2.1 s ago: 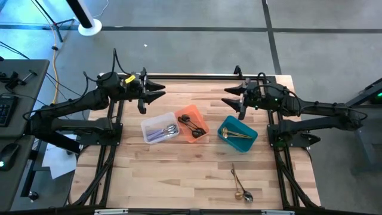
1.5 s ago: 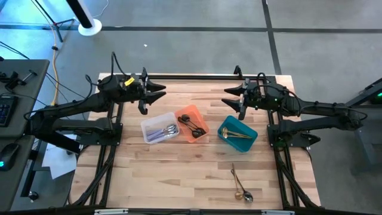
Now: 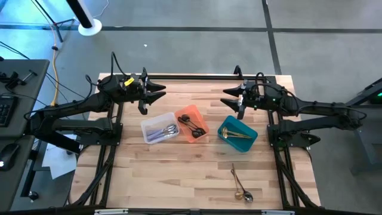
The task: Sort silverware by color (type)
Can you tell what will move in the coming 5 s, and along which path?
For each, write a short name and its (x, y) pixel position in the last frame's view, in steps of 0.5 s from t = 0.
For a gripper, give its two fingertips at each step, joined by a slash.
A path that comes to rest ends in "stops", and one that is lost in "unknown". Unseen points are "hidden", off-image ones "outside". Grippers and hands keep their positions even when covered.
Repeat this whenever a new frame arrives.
robot's right gripper: (221, 99)/(223, 91) (219, 100)/(221, 93) (219, 110)/(219, 105) (222, 167)/(225, 165) (232, 189)/(241, 189) (231, 186)/(240, 187) (231, 184)/(239, 185) (234, 184)/(244, 184) (232, 186)/(241, 186) stops

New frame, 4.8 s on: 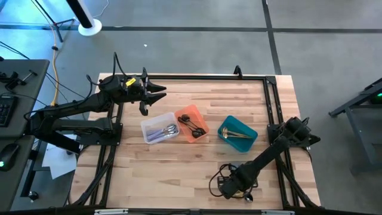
gold spoon: (237, 183) (237, 183) (238, 183) hidden hidden (234, 178) (225, 152) (210, 125) (198, 100) (209, 97) (205, 99)
robot's left gripper: (166, 88)/(167, 94) (167, 89)/(167, 94) (167, 90)/(167, 95) (167, 90)/(167, 95) (167, 90)/(167, 95) (167, 90)/(167, 95) (167, 89)/(167, 94) (166, 87)/(165, 91) (173, 88)/(173, 94) (178, 91)/(178, 96) (175, 93)/(175, 94)
robot's right gripper: (230, 185)/(239, 185) (232, 187)/(237, 187) (233, 187)/(233, 187) (232, 187)/(232, 187) (228, 189)/(228, 189) (232, 178)/(232, 178) (236, 157)/(236, 157) (203, 123)/(203, 123) (197, 102)/(197, 102) (211, 100)/(211, 100) (204, 102)/(204, 102)

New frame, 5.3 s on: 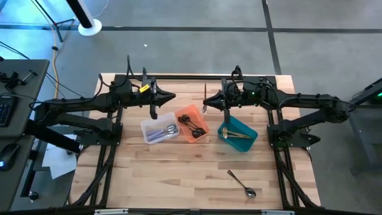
gold spoon: (205, 99) (205, 99) (220, 122) (240, 134) stops
robot's right gripper: (204, 102)/(204, 102) (204, 102)/(204, 102) (219, 122)/(219, 122) (242, 132)/(242, 132) (242, 136)/(242, 136) (245, 134)/(245, 134) (244, 136)/(244, 136) (242, 137)/(242, 136) (242, 138)/(242, 136) (242, 140)/(242, 135) (242, 138)/(242, 133)

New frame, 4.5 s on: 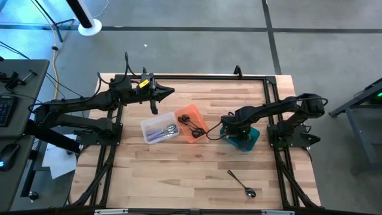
robot's right gripper: (242, 140)/(242, 135) (242, 138)/(242, 133) (228, 122)/(229, 117) (201, 102)/(201, 97) (200, 97)/(200, 96) (200, 97)/(200, 97) (200, 97)/(200, 97) (200, 98)/(200, 98) (200, 98)/(200, 98) (200, 102)/(200, 102) (219, 141)/(219, 141)

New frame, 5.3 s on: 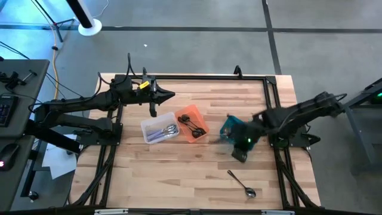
black spoon: (242, 185) (242, 185) (242, 185) (242, 185) (242, 185) (243, 185) (243, 185) (243, 185) (226, 158) (210, 132) (199, 110)
robot's right gripper: (232, 153)/(232, 153) (244, 184)/(244, 184) (248, 190)/(248, 190) (244, 188)/(244, 188) (241, 187)/(246, 185) (240, 187)/(245, 184) (245, 184)/(246, 183) (244, 184)/(245, 184) (239, 174)/(239, 174) (217, 141)/(217, 141) (195, 111)/(195, 111)

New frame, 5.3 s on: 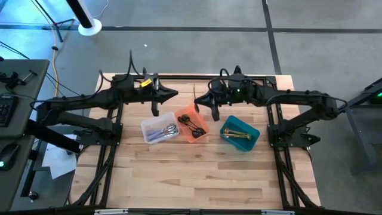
black spoon: (196, 99) (196, 99) (191, 104) (190, 114) (192, 123) stops
robot's left gripper: (178, 93)/(178, 93) (180, 92)/(180, 92) (166, 78)/(166, 78) (167, 81)/(167, 81) (167, 81)/(167, 81) (167, 81)/(167, 81) (167, 81)/(167, 81) (167, 81)/(167, 81) (167, 81)/(167, 81) (168, 83)/(168, 83) (169, 84)/(169, 84)
robot's right gripper: (195, 101)/(195, 101) (195, 99)/(195, 99) (190, 106)/(190, 106) (191, 119)/(191, 119) (194, 123)/(194, 123) (195, 125)/(195, 125) (194, 125)/(194, 123) (191, 124)/(194, 120) (205, 123)/(207, 118) (211, 112)/(211, 108) (210, 98)/(209, 91)

